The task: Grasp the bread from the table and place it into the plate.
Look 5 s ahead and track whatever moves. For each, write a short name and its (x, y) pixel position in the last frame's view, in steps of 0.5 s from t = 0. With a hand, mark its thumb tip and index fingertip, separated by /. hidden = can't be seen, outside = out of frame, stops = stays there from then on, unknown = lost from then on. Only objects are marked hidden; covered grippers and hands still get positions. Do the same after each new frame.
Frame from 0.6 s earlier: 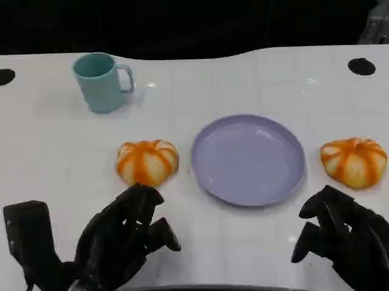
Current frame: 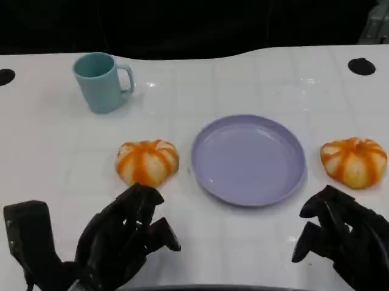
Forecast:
orange striped bread bun: (147, 164) (147, 164) (147, 164) (147, 164) (147, 164) (147, 164) (147, 164) (148, 163) (148, 153) (152, 135) (196, 113)
left robot hand: (179, 249)/(162, 201) (178, 226)/(167, 175) (177, 203)/(171, 148) (174, 190)/(172, 133) (171, 184)/(169, 124) (161, 184)/(165, 129) (154, 189)/(161, 138) (155, 185)/(162, 142) (158, 173)/(160, 137) (166, 156)/(161, 121) (209, 134)/(204, 99)

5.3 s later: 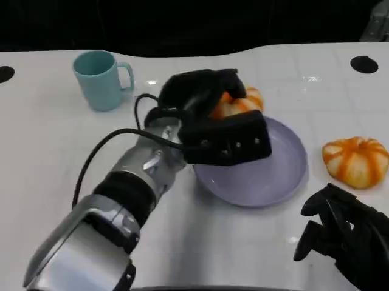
orange striped bread bun: (234, 111) (257, 135) (253, 146) (245, 160) (240, 169) (243, 169) stops
left robot hand: (243, 133)/(243, 96) (261, 156)/(268, 118) (258, 166)/(266, 128) (251, 177)/(261, 129) (243, 171)/(252, 121) (234, 140)/(240, 103) (216, 109)/(224, 87) (204, 174)/(192, 128) (182, 212)/(161, 169) (181, 225)/(162, 180) (181, 237)/(163, 190)

